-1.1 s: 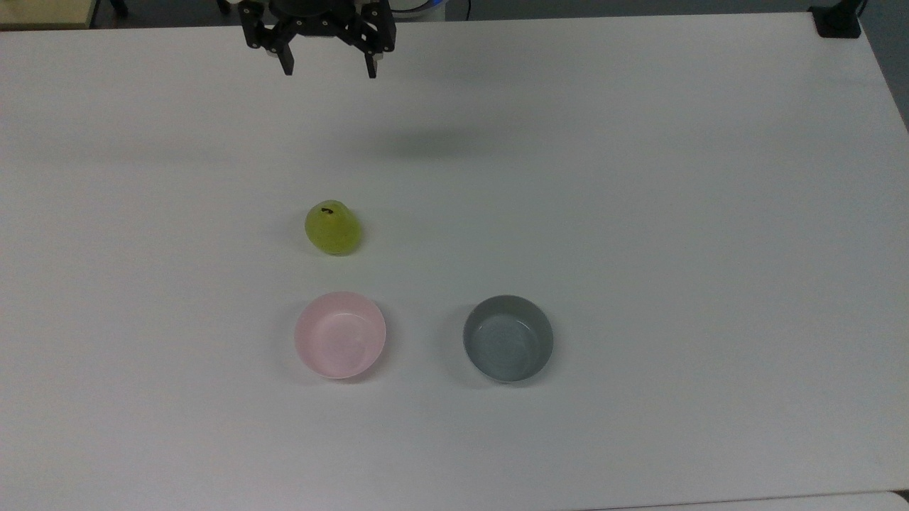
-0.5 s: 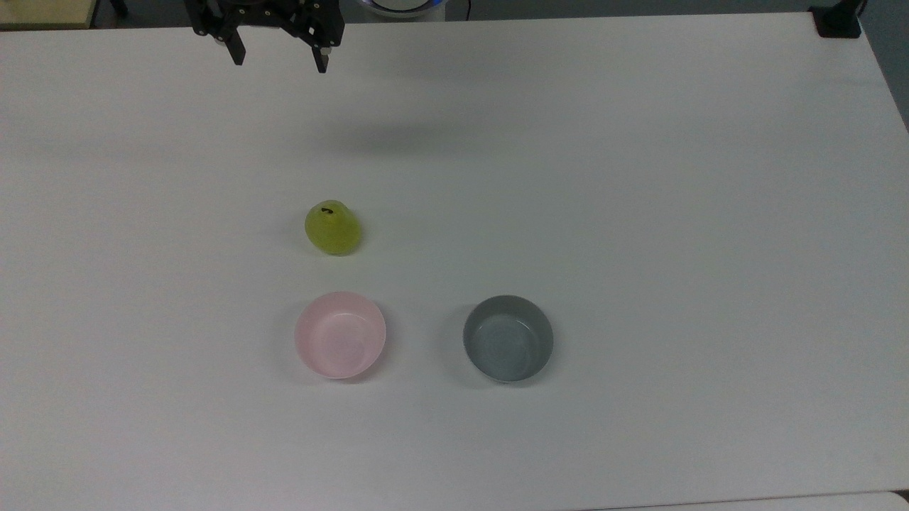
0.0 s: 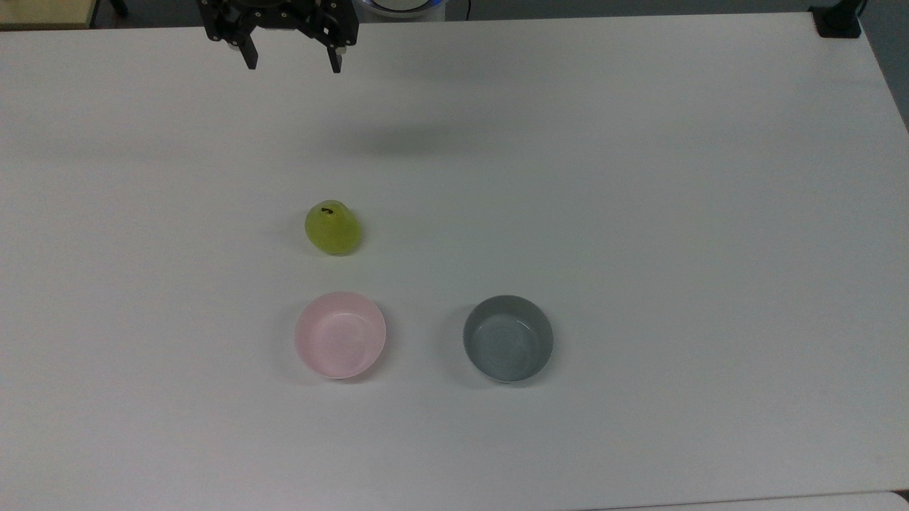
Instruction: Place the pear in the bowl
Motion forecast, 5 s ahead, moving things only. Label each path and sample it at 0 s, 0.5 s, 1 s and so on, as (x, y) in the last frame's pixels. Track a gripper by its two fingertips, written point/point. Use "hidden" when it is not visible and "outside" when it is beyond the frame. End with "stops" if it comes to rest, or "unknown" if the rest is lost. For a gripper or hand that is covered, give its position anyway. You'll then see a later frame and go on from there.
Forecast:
green pear: (334, 229) (334, 229) (334, 229) (334, 229) (334, 229) (335, 232) (323, 229) (308, 221) (312, 250) (326, 308) (337, 326)
gripper: (258, 71)/(333, 72) (285, 122)/(358, 119) (303, 196)/(369, 188) (310, 224)/(372, 214) (305, 229)/(364, 218) (309, 237)/(359, 227) (298, 237)/(346, 227) (277, 219)/(333, 212) (283, 253)/(342, 248) (300, 320)/(356, 318) (312, 327)/(366, 325)

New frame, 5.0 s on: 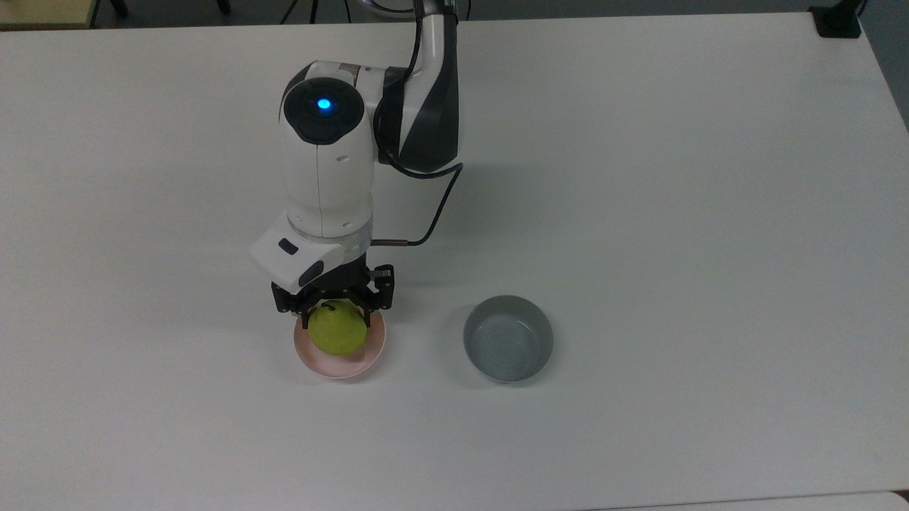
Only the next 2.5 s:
gripper: (312, 327)/(366, 325) (320, 331)/(377, 328) (305, 325)/(376, 322) (265, 231)/(341, 235) (239, 93)/(315, 98) (252, 68)/(325, 74)

